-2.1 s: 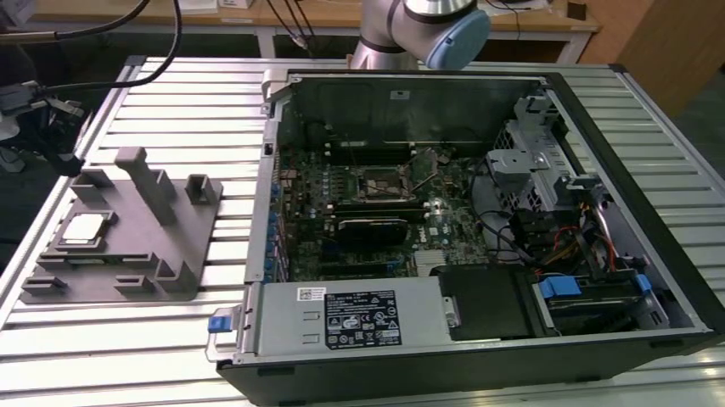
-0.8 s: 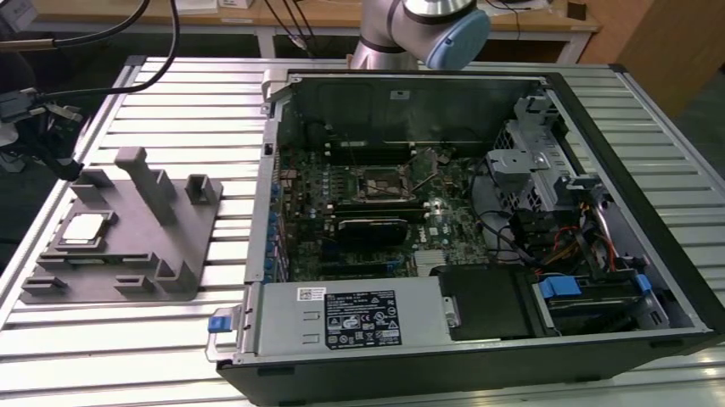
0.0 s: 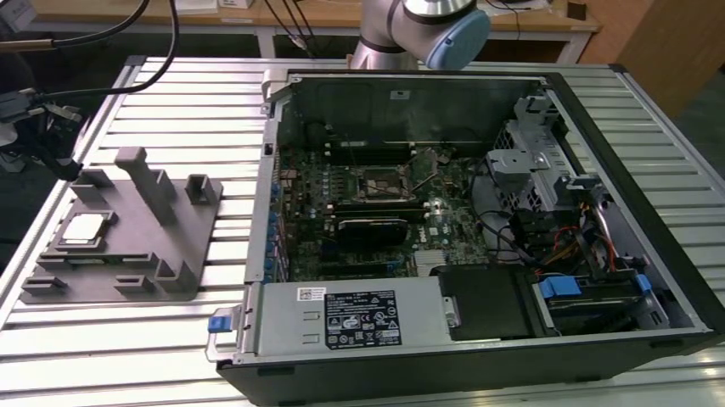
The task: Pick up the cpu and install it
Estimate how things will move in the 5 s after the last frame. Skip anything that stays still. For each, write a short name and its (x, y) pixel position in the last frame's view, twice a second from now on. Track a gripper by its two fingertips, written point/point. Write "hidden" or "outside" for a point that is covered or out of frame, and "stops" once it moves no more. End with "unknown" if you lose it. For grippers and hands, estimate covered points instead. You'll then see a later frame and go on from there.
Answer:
gripper: (81, 198)/(80, 198) (79, 199)/(79, 199) (78, 201)/(77, 201) (76, 203)/(75, 203) (73, 205)/(73, 205) (71, 207)/(71, 207) (69, 209)/(68, 209) (67, 210)/(67, 210) (66, 212)/(66, 212) (64, 214)/(64, 214) (62, 216)/(61, 216)

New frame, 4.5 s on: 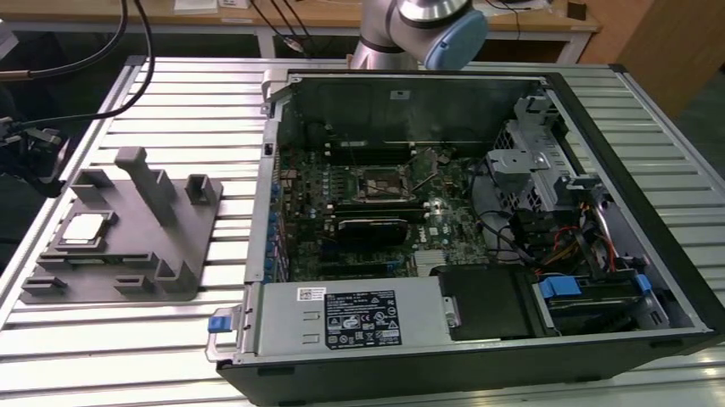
gripper: (64, 214)/(64, 214) (62, 216)/(61, 216) (59, 218)/(59, 218) (57, 220)/(57, 220) (55, 222)/(55, 222) (53, 224)/(53, 224) (51, 226)/(51, 226) (49, 229)/(49, 229) (50, 230)/(49, 230) (55, 231)/(54, 231) (63, 232)/(63, 232)

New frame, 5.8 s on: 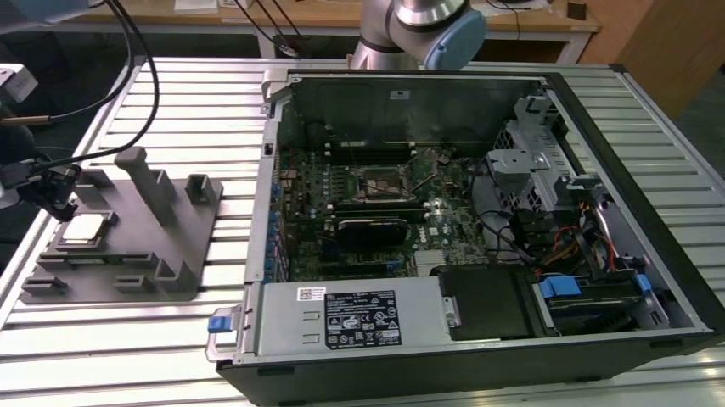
gripper: (77, 237)/(77, 237) (82, 240)/(81, 240) (86, 243)/(86, 243) (88, 245)/(88, 245) (88, 245)/(88, 245) (93, 245)/(84, 245) (99, 245)/(77, 245) (104, 244)/(70, 244) stops

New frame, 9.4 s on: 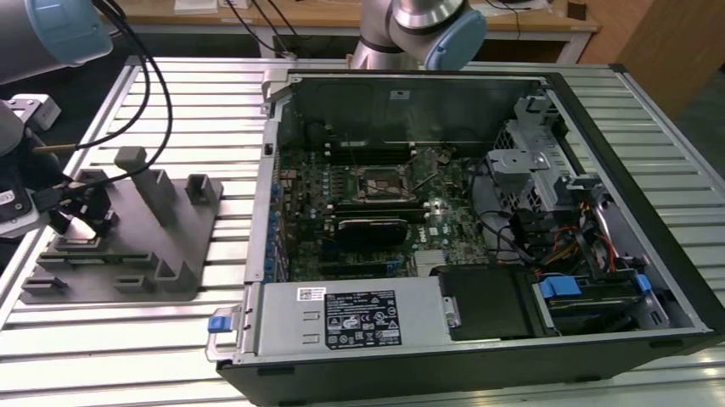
silver square CPU: (83, 227) (83, 227) (83, 227) (82, 226) (81, 226) (81, 225) (78, 223) (75, 219) (71, 215) (67, 211) (64, 208)
gripper: (111, 249)/(77, 250) (111, 248)/(77, 249) (111, 248)/(77, 249) (110, 249)/(79, 249) (110, 249)/(79, 249) (108, 247)/(77, 248) (106, 245)/(74, 245) (103, 241)/(71, 242) (99, 237)/(67, 238) (96, 234)/(63, 235) (93, 231)/(60, 232)

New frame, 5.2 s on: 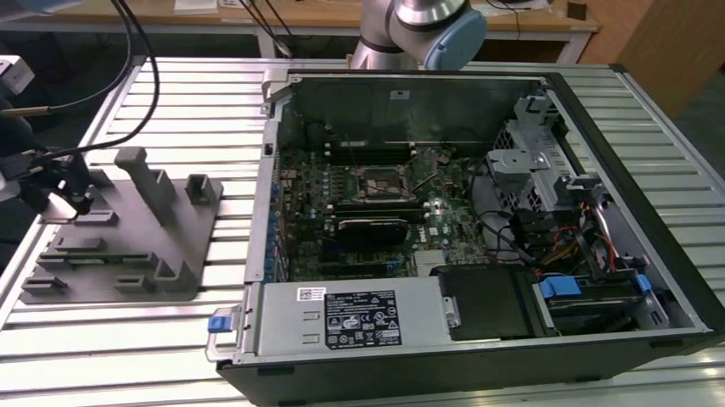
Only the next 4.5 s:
silver square CPU: (62, 207) (58, 203) (54, 199) (51, 196) (48, 193) (45, 189) (40, 185) (36, 180) (31, 175) (27, 170)
gripper: (92, 230)/(59, 230) (89, 226)/(55, 227) (87, 223)/(52, 224) (84, 221)/(50, 222) (82, 218)/(47, 219) (79, 214)/(43, 215) (75, 210)/(40, 211) (71, 206)/(35, 207) (68, 201)/(31, 202) (64, 197)/(27, 198)

